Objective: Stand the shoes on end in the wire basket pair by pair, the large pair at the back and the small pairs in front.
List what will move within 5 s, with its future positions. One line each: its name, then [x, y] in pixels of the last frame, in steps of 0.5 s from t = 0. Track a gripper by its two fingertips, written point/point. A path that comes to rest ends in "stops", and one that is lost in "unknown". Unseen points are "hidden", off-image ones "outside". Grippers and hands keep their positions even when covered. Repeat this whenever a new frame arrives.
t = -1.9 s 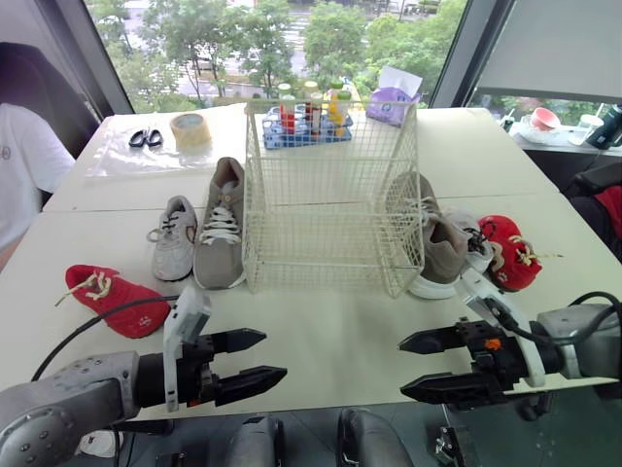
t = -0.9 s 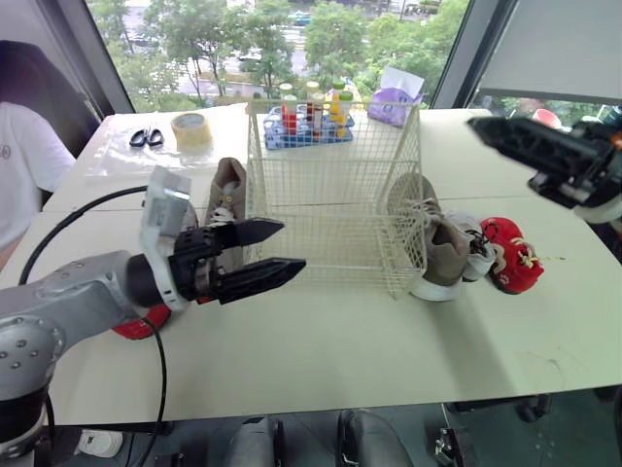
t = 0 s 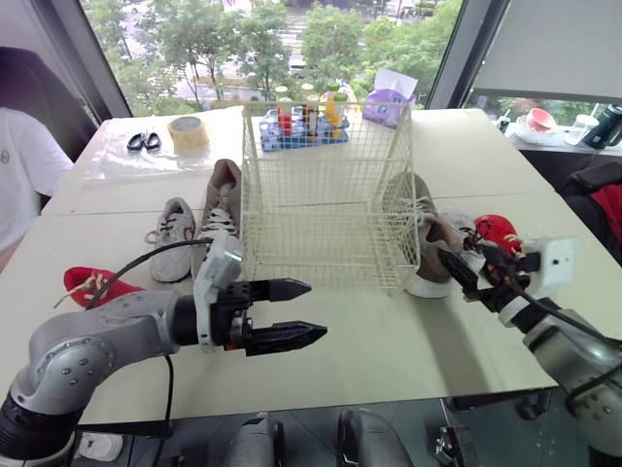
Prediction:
large grey sneaker: [426, 233] [426, 233] [444, 188] [509, 45] [386, 38] [277, 60] [242, 42] [203, 15] [223, 24] [257, 34] [292, 44]
left gripper: [311, 288]/[328, 330] [309, 290]/[327, 332] [304, 270]/[319, 306] [233, 101]/[242, 110] [181, 26]/[193, 27] [159, 0]/[175, 1] [146, 0]/[160, 1] [132, 2]/[139, 0] [166, 16]/[170, 11] [193, 43]/[199, 39] [220, 70]/[227, 66]
right gripper: [476, 243]/[438, 250] [448, 240]/[432, 244] [469, 200]/[457, 206] [527, 38]/[513, 39] [437, 11]/[427, 29] [355, 26]/[349, 57] [440, 22]/[431, 40] [496, 0]/[494, 0] [367, 0]/[381, 0] [354, 0]/[362, 0] [340, 0]/[342, 0]

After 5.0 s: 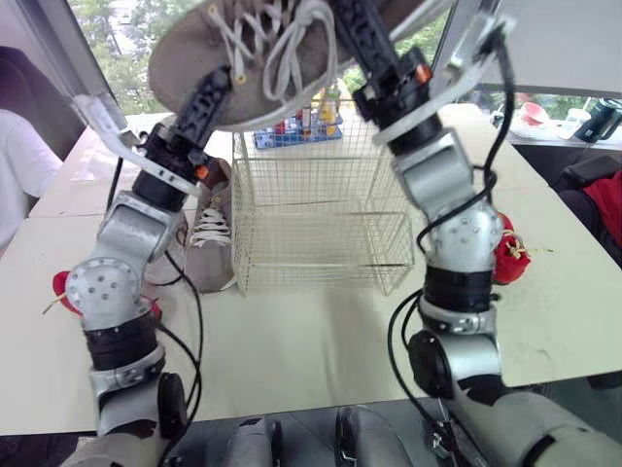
large grey sneaker: [292, 44] [328, 61] [364, 79] [375, 107] [372, 123] [372, 126] [375, 130] [383, 132] stops
large grey sneaker: [220, 227] [220, 227] [220, 227] [220, 227] [220, 227] [220, 227] [220, 227] [220, 227] [218, 224] [204, 100] [246, 36]
left gripper: [220, 70]/[227, 66] [225, 137]/[241, 147] [231, 205]/[255, 228] [232, 234]/[260, 262] [235, 236]/[262, 264] [195, 190]/[227, 209] [150, 137]/[184, 143] [204, 170]/[218, 176] [221, 184]/[225, 191] outside outside
right gripper: [340, 0]/[342, 0] [356, 35]/[353, 39] [373, 70]/[365, 78] [380, 83]/[371, 107] [396, 72]/[388, 113] [428, 97]/[422, 146] [444, 149]/[437, 200] [378, 187]/[362, 239] [355, 198]/[333, 249] [370, 186]/[347, 233] [395, 168]/[367, 212]

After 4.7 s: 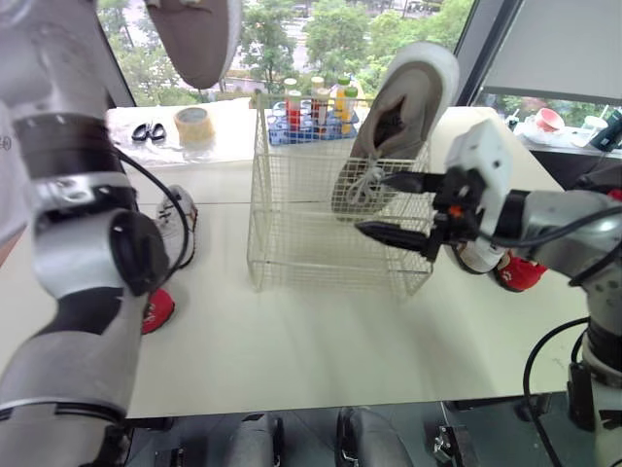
large grey sneaker: [196, 18] [279, 48] [302, 80] [306, 113] [307, 128] stops
small white sneaker: [470, 238] [470, 238] [470, 238] [470, 238] [470, 238] [470, 238] [468, 237] [463, 234] [459, 231] hidden hidden
left gripper: outside [277, 0]/[284, 0] [275, 36]/[283, 34] [282, 91]/[290, 89] [235, 126]/[264, 139] [227, 204]/[265, 224] [251, 261]/[286, 281] [263, 276]/[297, 299] [274, 291]/[308, 318] [227, 171]/[245, 183] [195, 66]/[206, 78]
right gripper: [379, 180]/[355, 226] [405, 161]/[376, 203] [409, 159]/[379, 200] [404, 162]/[376, 202] [427, 153]/[397, 183] [486, 201]/[446, 211] [506, 239]/[465, 238] [493, 241]/[459, 238] [481, 243]/[453, 238] [540, 97]/[524, 95] [494, 20]/[480, 38]

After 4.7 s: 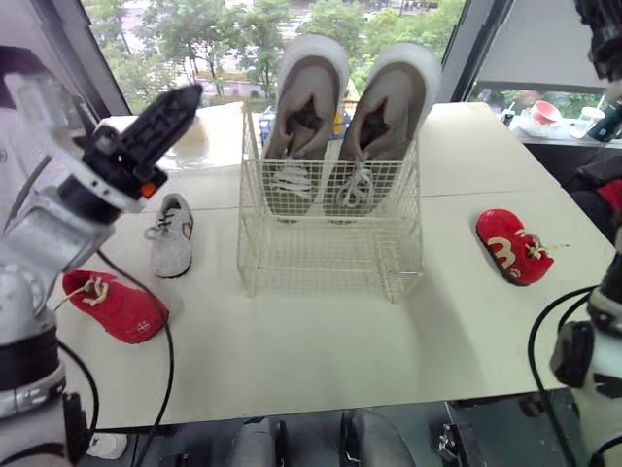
small white sneaker: hidden [326, 49] [319, 63] [309, 75] [301, 37] [309, 24] [316, 51] [311, 41] [394, 70] [391, 114] [388, 158]
left gripper: [192, 88]/[201, 88] [197, 51]/[209, 72] [212, 54]/[226, 69] [231, 70]/[243, 69] [229, 42]/[239, 38] [240, 39]/[252, 35] [247, 71]/[258, 67] [251, 102]/[263, 98] [244, 195]/[282, 191] [246, 200]/[283, 200] [248, 206]/[284, 209]
right gripper: [583, 0]/[573, 0] [434, 33]/[417, 63] [368, 51]/[348, 103] [361, 57]/[344, 109] [365, 57]/[372, 43] [369, 55]/[383, 7] [369, 34]/[376, 18] [365, 12]/[369, 2] [437, 15]/[432, 27] [431, 57]/[423, 82] [424, 99]/[413, 137]

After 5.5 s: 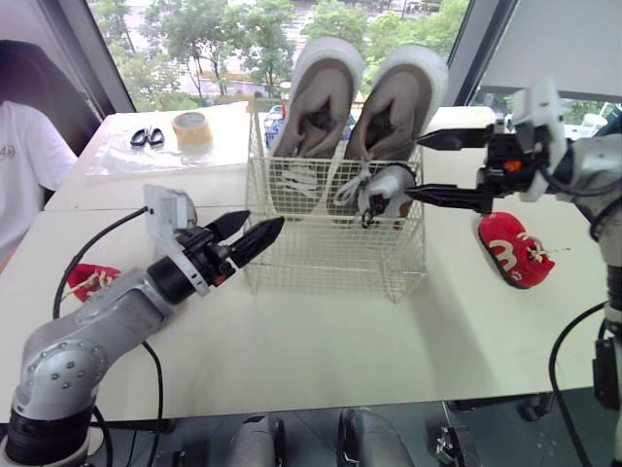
small white sneaker: [174, 233] [174, 233] [174, 233] [174, 233] [166, 121] [225, 80] [276, 129] [284, 169] [288, 182] [291, 195] [293, 200]
left gripper: [250, 211]/[285, 218] [207, 193]/[227, 200] [163, 175]/[170, 183] [171, 204]/[173, 210] [159, 83]/[163, 89] [208, 40]/[216, 43] [254, 98]/[264, 98] [253, 141]/[267, 145] [240, 152]/[261, 163] [227, 163]/[255, 181] [270, 235]/[300, 271]
right gripper: [417, 141]/[403, 192] [387, 188]/[382, 244] [358, 234]/[362, 296] [363, 233]/[362, 297] [370, 217]/[366, 275] [373, 208]/[368, 258] [377, 205]/[369, 251] [405, 180]/[399, 220] [448, 141]/[448, 171] [492, 101]/[497, 122] [544, 167]/[524, 176]

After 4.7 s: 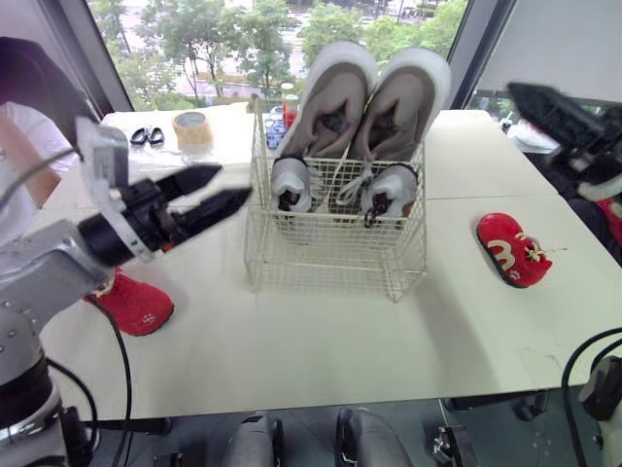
large grey sneaker: [323, 130] [323, 130] [323, 130] [319, 130] [314, 129] stops
small red shoe: [513, 249] [513, 249] [513, 249] [510, 241] [506, 231] [502, 221] hidden [330, 12] [306, 34] [214, 2] [258, 5]
left gripper: [222, 167]/[253, 189] [303, 281]/[332, 327] [323, 314]/[350, 368] [300, 302]/[328, 350] [268, 283]/[298, 322] [237, 265]/[269, 295] [130, 10]/[142, 35] [170, 0]/[199, 0] [231, 18]/[247, 18] [185, 0]/[199, 0] [228, 0]/[243, 0]
right gripper: [509, 86]/[517, 102] [567, 222]/[529, 225] [558, 273]/[514, 270] [543, 269]/[504, 265] [531, 256]/[497, 253] [518, 243]/[491, 240] [491, 0]/[471, 0] [379, 15]/[358, 60] [364, 15]/[347, 90] [445, 24]/[447, 0] [374, 0]/[392, 0]

